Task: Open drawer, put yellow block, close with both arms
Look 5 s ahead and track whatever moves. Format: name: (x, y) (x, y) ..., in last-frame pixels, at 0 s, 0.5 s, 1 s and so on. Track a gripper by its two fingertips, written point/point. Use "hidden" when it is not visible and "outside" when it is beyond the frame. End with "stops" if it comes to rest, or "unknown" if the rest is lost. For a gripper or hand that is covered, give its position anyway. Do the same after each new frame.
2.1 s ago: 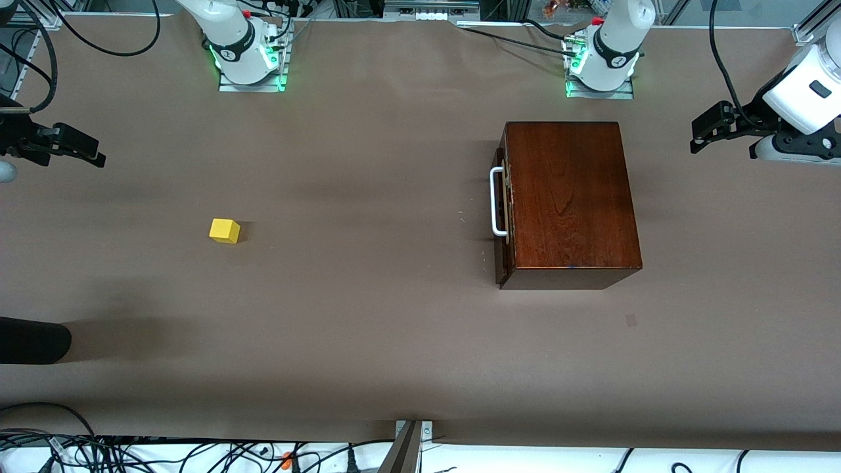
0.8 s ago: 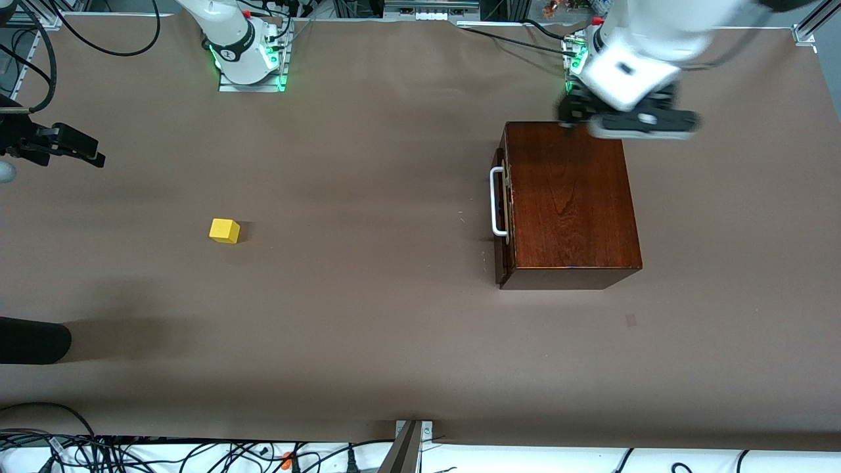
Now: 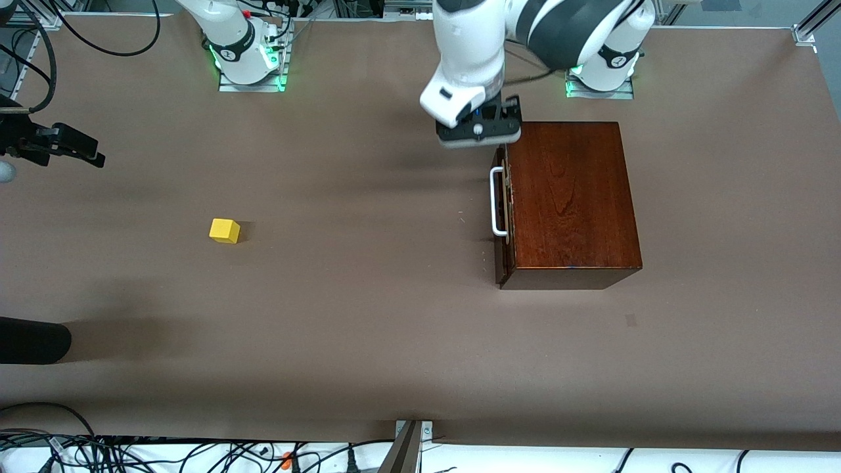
wooden drawer with white handle: (559, 204) (559, 204) (559, 204) (559, 204) (559, 204) (559, 204) (547, 204) (532, 204) (515, 204) (499, 204) (490, 204)
robot's left gripper: (456, 136)/(501, 132) (456, 174)/(498, 170) (462, 191)/(500, 189) (464, 196)/(500, 194) (461, 198)/(497, 198) (459, 200)/(495, 200) (448, 203)/(484, 201) (431, 202)/(467, 200) (418, 202)/(454, 200) (397, 199)/(433, 198) (387, 198)/(424, 198)

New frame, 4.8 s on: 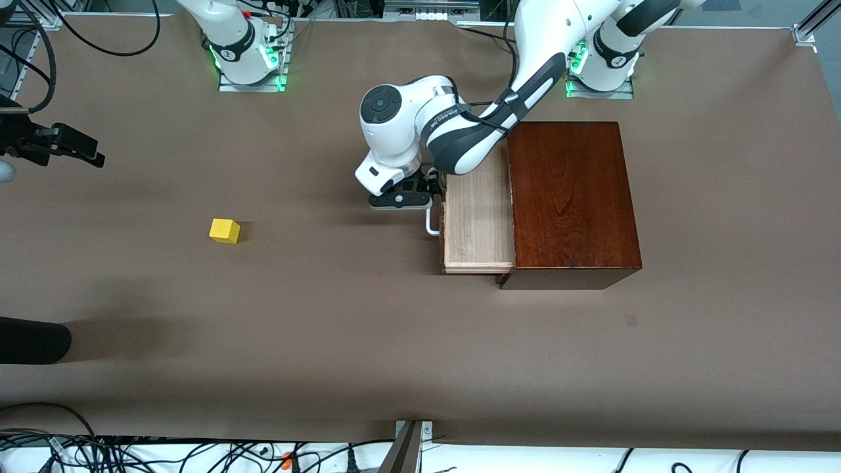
yellow block: (225, 231) (225, 231) (225, 231) (225, 231) (225, 231) (225, 231) (225, 231) (225, 231) (225, 232) (227, 235) (250, 239)
robot's left gripper: (393, 198)/(429, 197) (381, 197)/(417, 197) (373, 195)/(413, 195) (460, 185)/(508, 180) (551, 197)/(600, 192) (660, 172)/(713, 175) (695, 163)/(748, 167) stops
robot's right gripper: (49, 161)/(100, 162) (49, 161)/(100, 162) (49, 161)/(100, 162) (48, 161)/(99, 163) (73, 160)/(121, 161) (128, 205)/(169, 205) (174, 225)/(209, 229) (199, 230)/(232, 232) (207, 232)/(237, 234) (213, 237)/(233, 237) (231, 244)/(253, 242)

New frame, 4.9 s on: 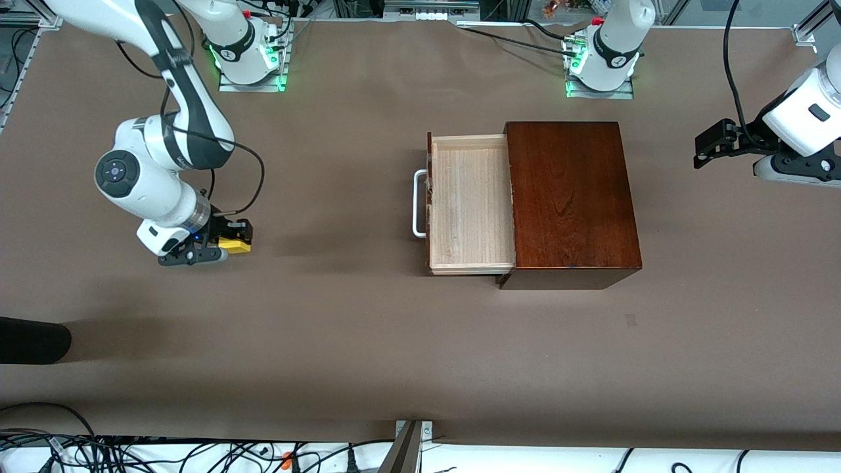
yellow block: (235, 240) (299, 234) (372, 202) (431, 175) (453, 174) (458, 181) stops
robot's left gripper: (698, 163)/(753, 170) (698, 163)/(753, 170) (698, 163)/(753, 170) (697, 163)/(753, 170) (697, 163)/(752, 170) (694, 163)/(750, 170) (694, 163)/(750, 170) (694, 163)/(750, 170) (694, 163)/(750, 170) (694, 163)/(749, 170) (660, 157)/(715, 168)
robot's right gripper: (225, 243)/(246, 241) (290, 232)/(313, 236) (366, 201)/(384, 215) (427, 159)/(437, 180) (451, 168)/(456, 188) (457, 171)/(460, 191) (456, 172)/(460, 191) (455, 165)/(462, 197) (411, 155)/(422, 193) (302, 183)/(328, 217) (159, 201)/(198, 222)

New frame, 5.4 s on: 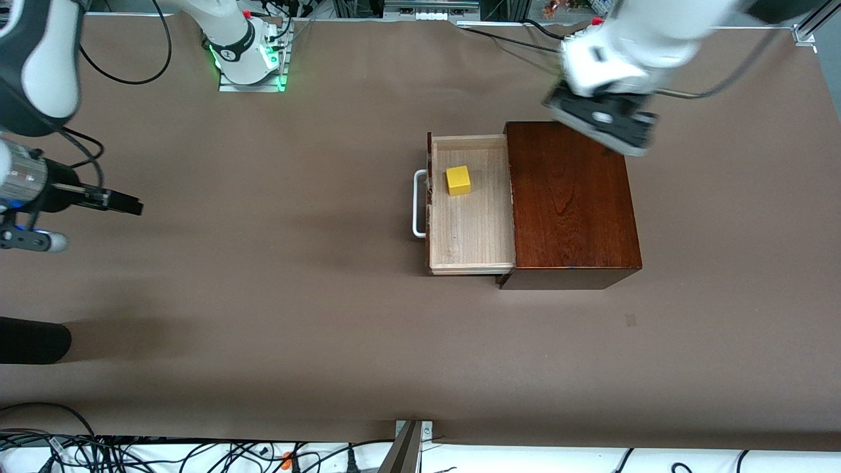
yellow block: (459, 180) (459, 180) (459, 180) (459, 180) (459, 180) (459, 180) (461, 178) (472, 178) (490, 179) (497, 179) hidden
wooden drawer with white handle: (480, 204) (480, 204) (480, 204) (480, 204) (480, 204) (480, 203) (481, 203) (492, 203) (512, 204) (527, 204) (547, 204)
robot's left gripper: (557, 125)/(605, 150) (440, 101)/(468, 134) (392, 125)/(393, 160) (404, 161)/(398, 194) (419, 179)/(414, 213) (424, 180)/(421, 214) (428, 177)/(424, 211) (432, 176)/(429, 211) (457, 178)/(456, 214) (465, 179)/(465, 214) (493, 177)/(496, 214)
robot's right gripper: (93, 201)/(139, 209) (84, 184)/(134, 183) (81, 173)/(129, 171) (62, 166)/(113, 164) (61, 168)/(113, 166) (59, 166)/(110, 165) (63, 162)/(114, 161) stops

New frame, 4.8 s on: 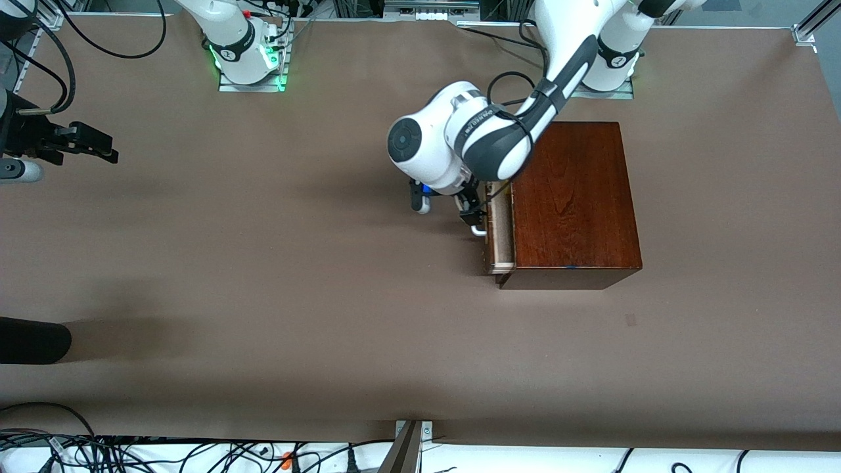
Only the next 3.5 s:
wooden drawer with white handle: (539, 204) (559, 204) stops
robot's left gripper: (481, 178)/(483, 214) (503, 178)/(507, 215) (492, 175)/(499, 211) (437, 149)/(455, 178) (467, 149)/(503, 172) (577, 156)/(633, 171) (679, 165)/(737, 175) (698, 156)/(755, 163)

